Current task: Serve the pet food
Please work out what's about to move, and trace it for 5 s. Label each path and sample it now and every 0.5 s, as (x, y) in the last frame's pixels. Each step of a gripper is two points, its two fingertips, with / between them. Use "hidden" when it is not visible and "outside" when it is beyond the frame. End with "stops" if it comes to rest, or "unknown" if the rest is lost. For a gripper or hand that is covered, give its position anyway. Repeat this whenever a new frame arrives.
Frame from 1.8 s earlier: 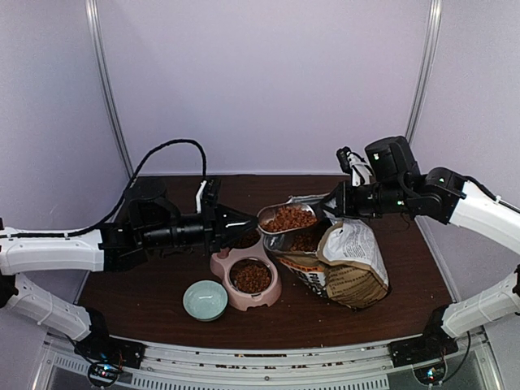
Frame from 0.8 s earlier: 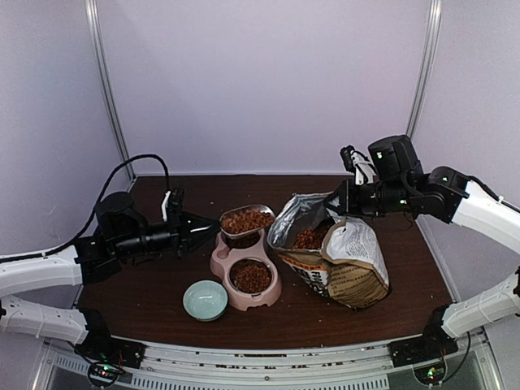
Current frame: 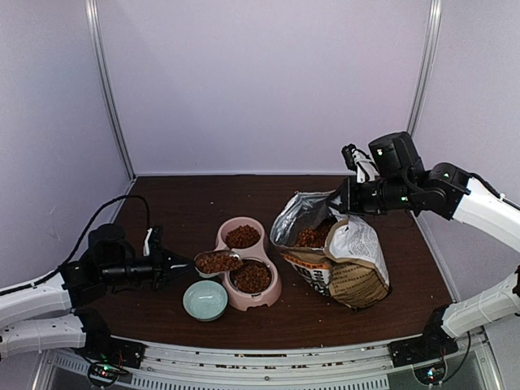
metal scoop: (213, 263) (212, 269) (214, 266) (213, 262) (212, 257) (210, 252) (210, 252) (185, 227) (162, 238) (165, 243) (165, 246)
robot's left gripper: (193, 267)/(194, 264) (195, 271)/(197, 268) (197, 267)/(200, 265) (198, 264)/(201, 262) (198, 255)/(201, 254) (195, 250)/(198, 249) (197, 250)/(201, 250) (176, 222)/(179, 221) (153, 244)/(155, 241) (160, 247)/(163, 245) (168, 266)/(175, 259)

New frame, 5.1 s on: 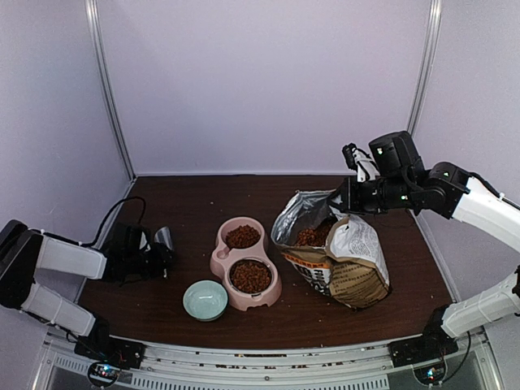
brown and white pet food bag: (332, 249) (333, 249) (334, 249) (335, 248) (338, 248) (339, 247) (336, 246) (331, 246) (321, 251) (317, 253) (314, 255)
robot's left gripper: (168, 265)/(178, 257) (153, 269)/(174, 253) (139, 251)/(165, 239) (208, 221)/(238, 215) (280, 235)/(310, 231) (297, 236)/(298, 236) (291, 229)/(291, 229) (288, 227)/(289, 227) (293, 218)/(293, 218) (312, 217)/(313, 217) (322, 208)/(330, 211)
robot's right gripper: (330, 200)/(330, 200) (332, 199)/(332, 199) (332, 199)/(332, 199) (334, 198)/(334, 198) (336, 199)/(336, 199) (333, 202)/(333, 202) (361, 156)/(382, 162) (369, 236)/(393, 241) (345, 256)/(367, 259) (331, 263)/(352, 264) (320, 263)/(340, 262)

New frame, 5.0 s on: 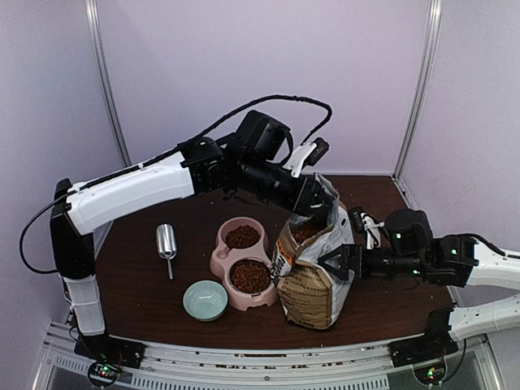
brown and white pet food bag: (314, 255) (314, 254) (314, 254) (314, 254) (315, 254) (311, 259) (298, 271) (288, 276) (279, 279) (275, 280) (272, 280)
pink double pet bowl: (245, 265) (245, 265) (245, 265) (245, 265) (245, 265) (244, 264) (241, 263) (237, 261) stops
robot's left gripper: (322, 206)/(332, 209) (293, 181)/(324, 194) (274, 218)/(318, 234) (285, 234)/(313, 242) (298, 238)/(309, 242) (307, 244)/(308, 245) (267, 254)/(268, 255) (242, 254)/(243, 255) (226, 253)/(227, 253) (226, 252)/(226, 253) (222, 251)/(222, 252)
robot's right gripper: (319, 263)/(339, 262) (320, 262)/(339, 261) (322, 261)/(342, 261) (323, 258)/(344, 258) (332, 246)/(356, 247) (367, 206)/(393, 211) (363, 205)/(387, 206) (346, 244)/(357, 234) (330, 233)/(334, 214) (314, 241)/(313, 212) (308, 226)/(308, 221)

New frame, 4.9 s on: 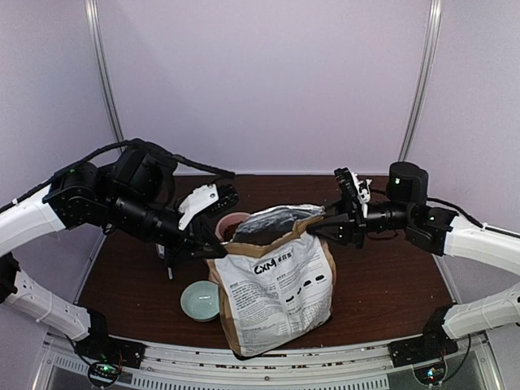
pale green bowl: (203, 301) (193, 295) stops
robot's left gripper: (224, 251)/(224, 252) (211, 241)/(212, 242) (202, 171)/(220, 202) (291, 188)/(310, 221) (304, 224)/(310, 235) (308, 233)/(308, 234) (308, 233)/(308, 234) (308, 233)/(308, 234) (310, 227)/(316, 240) (313, 234)/(313, 235) (308, 234)/(311, 241)
robot's right gripper: (308, 229)/(307, 218) (323, 236)/(323, 235) (327, 233)/(327, 233) (327, 233)/(327, 233) (328, 234)/(328, 234) (328, 228)/(329, 218) (321, 236)/(321, 224) (316, 236)/(316, 236) (318, 238)/(318, 238) (324, 239)/(324, 230) (325, 233)/(325, 233)

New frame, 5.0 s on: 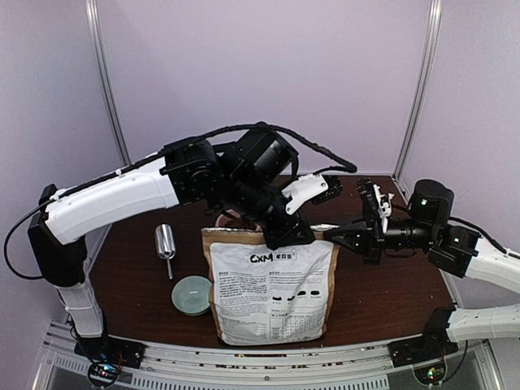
robot's left gripper: (308, 234)/(311, 241) (303, 239)/(305, 241) (295, 239)/(296, 240) (289, 238)/(290, 241) (282, 237)/(283, 241) (273, 235)/(275, 239) (262, 232)/(264, 237) (250, 229)/(251, 232) (244, 228)/(245, 231) (241, 229)/(242, 230) (236, 228)/(237, 228)

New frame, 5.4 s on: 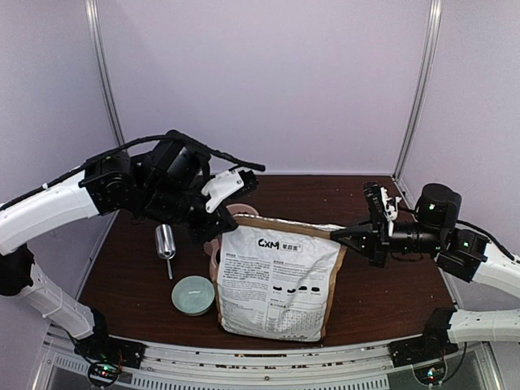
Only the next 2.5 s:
robot's left gripper: (231, 224)/(232, 227) (225, 222)/(227, 226) (175, 191)/(197, 216) (145, 173)/(175, 179) (83, 229)/(109, 217) (78, 243)/(104, 232)
robot's right gripper: (332, 234)/(332, 234) (333, 234)/(333, 234) (345, 235)/(345, 208) (335, 179)/(355, 175) (388, 201)/(409, 208) (397, 213)/(419, 218)

